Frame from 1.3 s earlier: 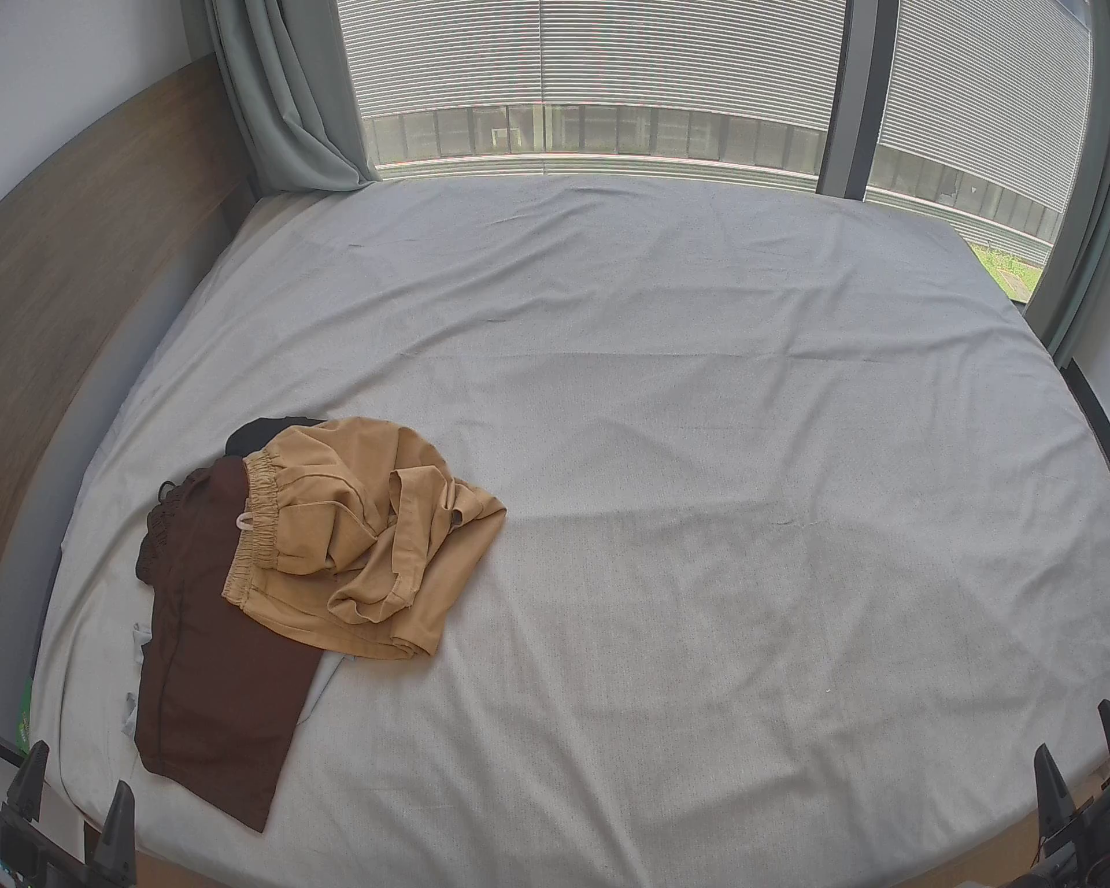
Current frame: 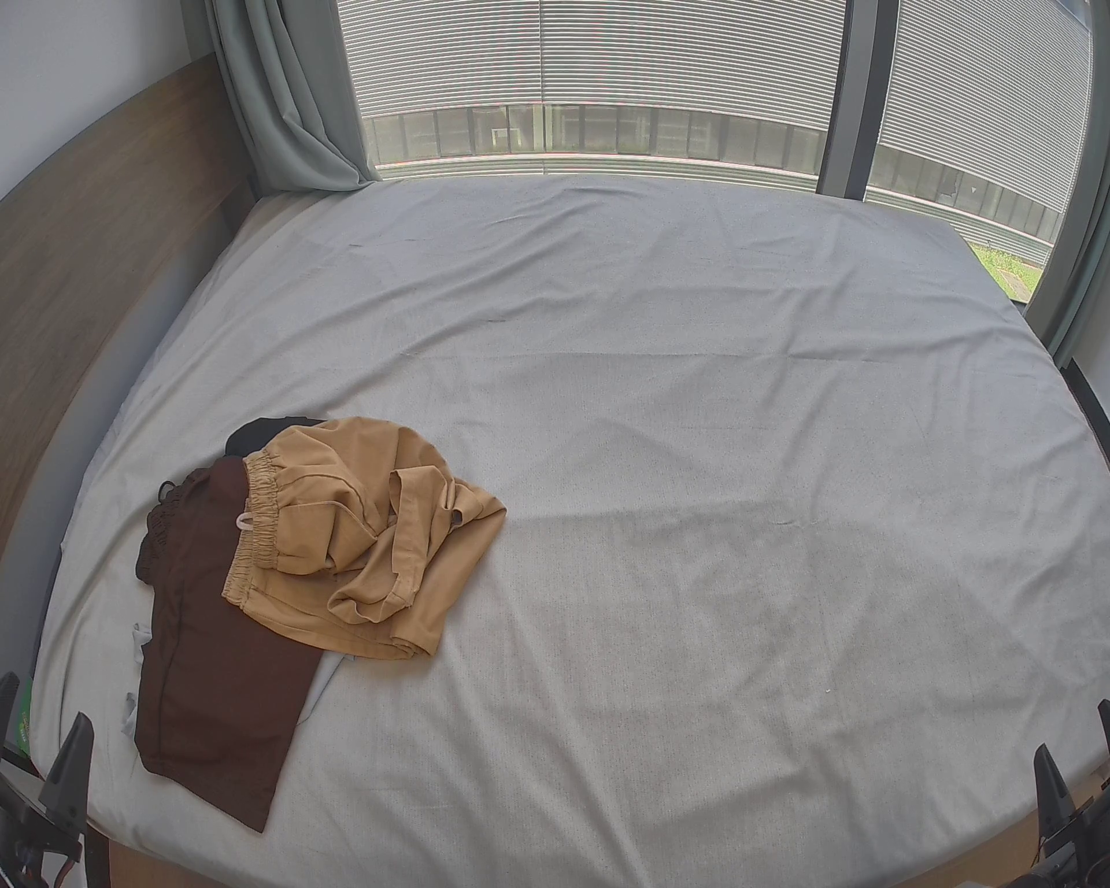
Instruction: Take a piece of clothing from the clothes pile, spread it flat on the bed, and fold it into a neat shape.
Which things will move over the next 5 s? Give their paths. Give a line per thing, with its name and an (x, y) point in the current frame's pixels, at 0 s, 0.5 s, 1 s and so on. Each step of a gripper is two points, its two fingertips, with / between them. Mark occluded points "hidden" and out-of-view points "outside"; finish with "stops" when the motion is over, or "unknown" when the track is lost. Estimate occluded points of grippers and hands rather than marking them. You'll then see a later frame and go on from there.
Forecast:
robot's left gripper: (18, 677)/(85, 718) (57, 649)/(110, 676) (122, 629)/(175, 653) (153, 593)/(199, 604) (176, 563)/(218, 563) (202, 557)/(244, 552) (213, 537)/(254, 525) (227, 522)/(267, 508) (251, 501)/(292, 488) (258, 499)/(299, 486) (279, 503)/(321, 491)

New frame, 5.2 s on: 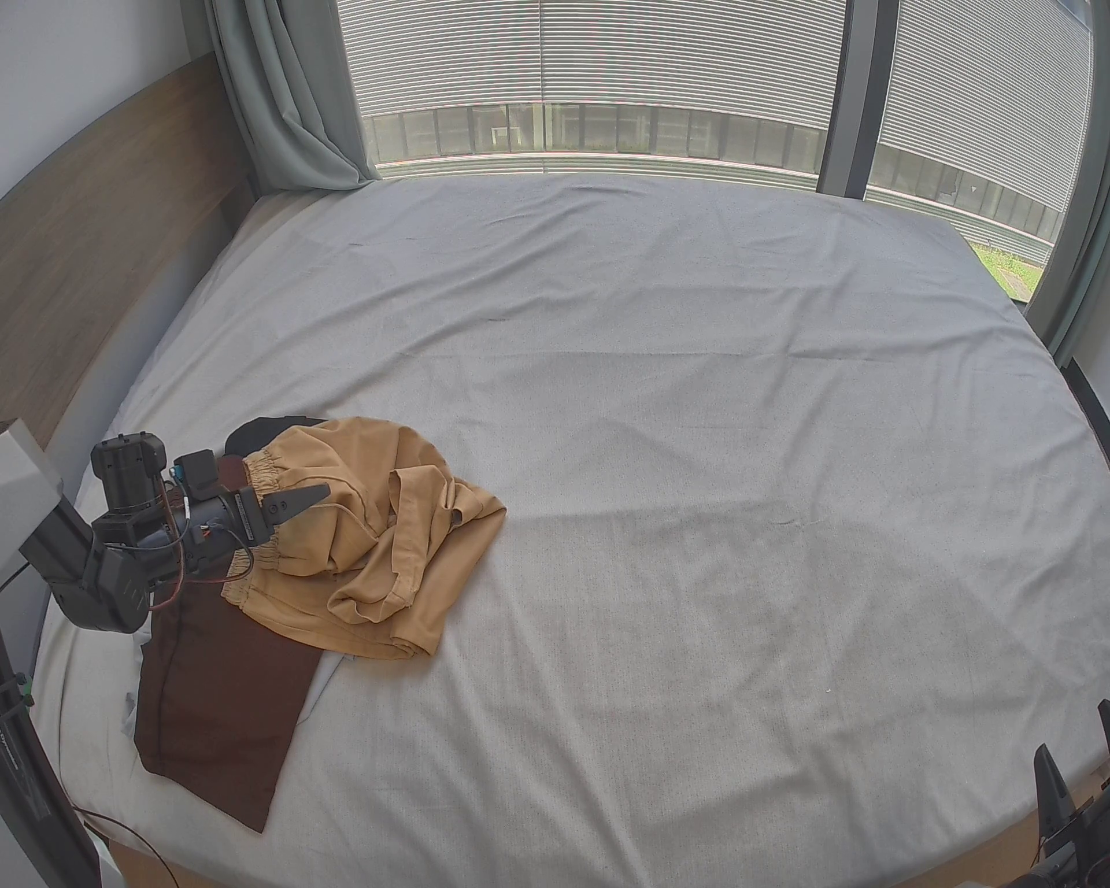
tan drawstring shorts: (361, 538) (363, 540) (365, 542) (367, 543) (368, 544) (371, 545) (384, 547) (410, 554) (466, 564) (524, 566) (574, 569)
robot's left gripper: (285, 503)/(327, 493) (308, 505)/(311, 504) (305, 518)/(307, 518) (300, 520)/(303, 520) (308, 514)/(310, 514) (333, 510)/(335, 510) (364, 483)/(367, 482) (403, 457)/(406, 454) (478, 434)/(481, 430) (587, 450)/(591, 446) (681, 484)/(686, 482)

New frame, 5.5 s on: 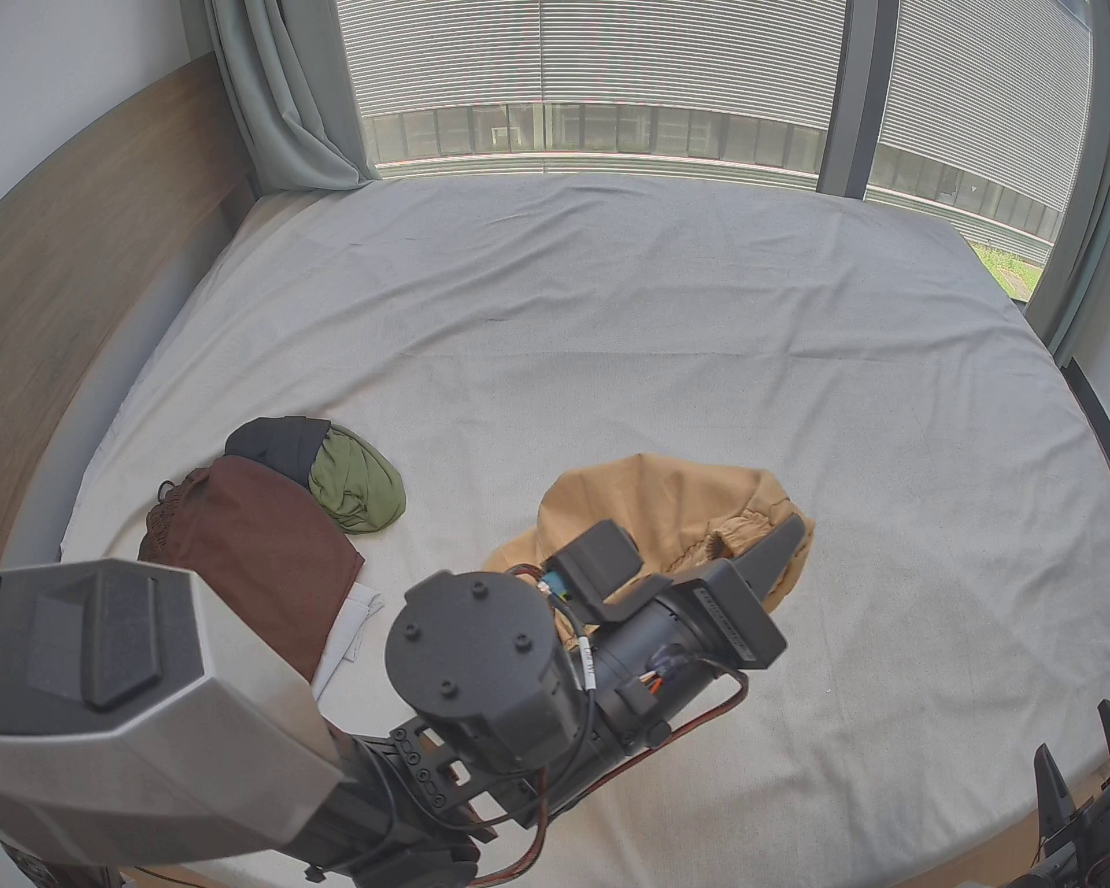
tan drawstring shorts: (633, 581) (767, 621) (794, 581) (700, 614) (625, 638) (592, 646) (581, 646) (574, 648) (574, 655) stops
robot's left gripper: (791, 528)/(796, 526) (923, 473)/(930, 470) (919, 229)/(925, 220) (701, 426)/(705, 422) (601, 481)/(604, 478) (527, 510)/(531, 508) (443, 505)/(446, 504) (407, 530)/(410, 530) (411, 555)/(415, 556) stops

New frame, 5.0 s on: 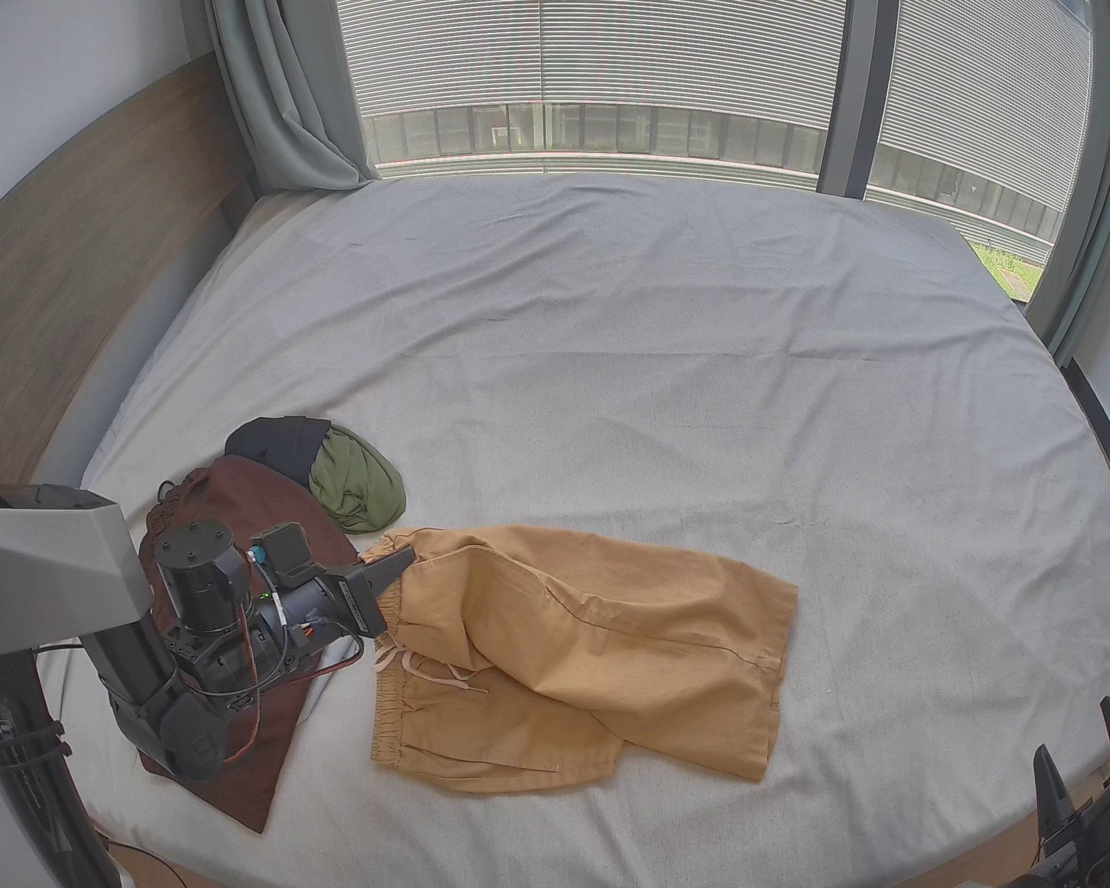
robot's left gripper: (408, 555)/(412, 555) (408, 554)/(411, 554) (409, 550)/(413, 550) (408, 540)/(411, 540) (405, 542)/(409, 542) (403, 542)/(406, 542) (391, 537)/(394, 537) stops
robot's right gripper: (1043, 746)/(1104, 699) (1068, 724)/outside (1108, 658)/outside (1036, 641)/(1075, 596) (961, 614)/(1002, 575) (885, 563)/(925, 542) (831, 583)/(873, 575) (799, 611)/(843, 606) (773, 645)/(821, 641) (754, 654)/(802, 654) (742, 664)/(789, 666)

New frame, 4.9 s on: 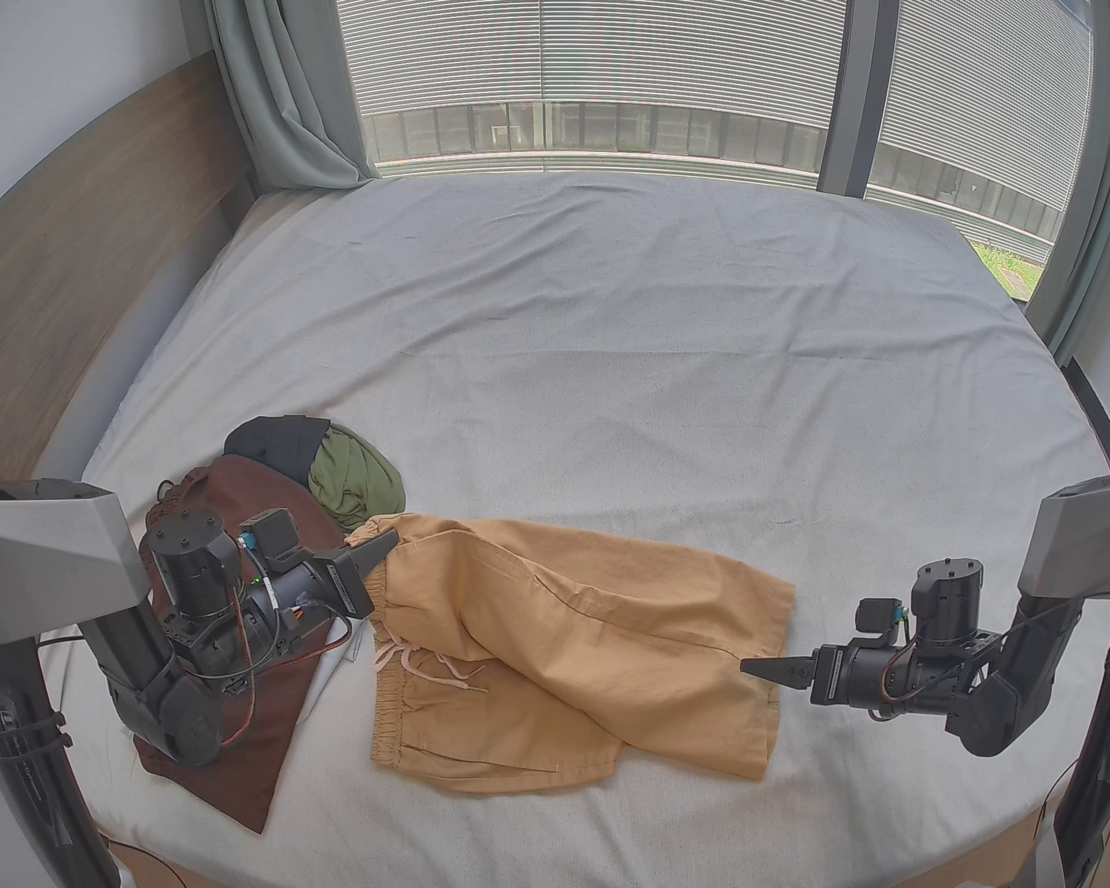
robot's right gripper: (744, 661)/(790, 663) (734, 668)/(781, 669) (705, 680)/(752, 684) (709, 650)/(755, 656) (718, 647)/(754, 651) (748, 640)/(750, 640) (764, 633)/(766, 633) (728, 644)/(760, 647) (702, 655)/(736, 657) (692, 658)/(723, 659) (714, 643)/(716, 643)

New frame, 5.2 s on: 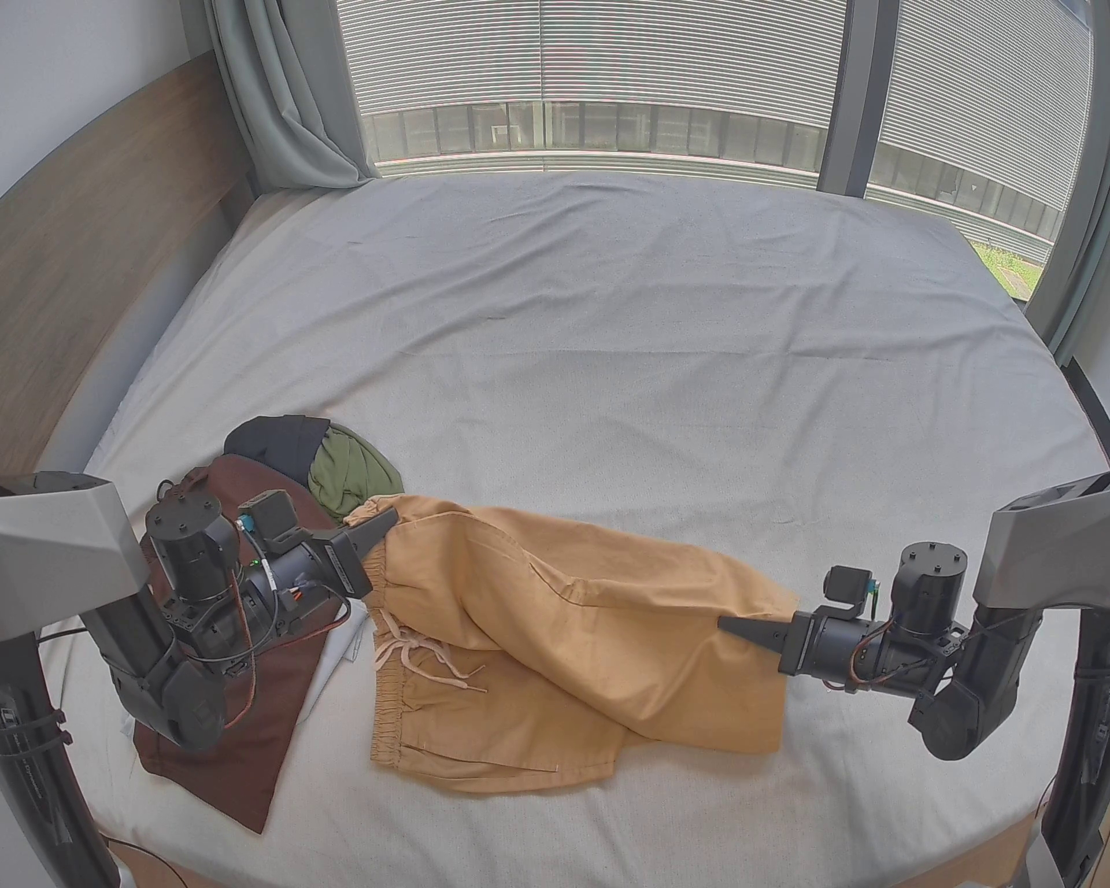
tan drawstring shorts: (565, 640) (566, 627) (569, 619) (571, 613) (572, 608) (572, 602) (571, 593) (571, 586) stops
robot's left gripper: (392, 515)/(395, 515) (395, 498)/(399, 498) (395, 487)/(398, 487) (377, 490)/(380, 491) (372, 487)/(374, 489) (365, 484)/(368, 485) (349, 470)/(352, 471) (342, 466)/(345, 466) (334, 462)/(337, 462) stops
robot's right gripper: (721, 618)/(723, 618) (730, 563)/(732, 562) (750, 536)/(751, 536) (765, 504)/(767, 503) (768, 485)/(769, 485) (775, 470)/(776, 470) (794, 458)/(796, 458) (810, 448)/(811, 448) (821, 442)/(823, 442) (831, 437)/(832, 437) (830, 438)/(831, 438)

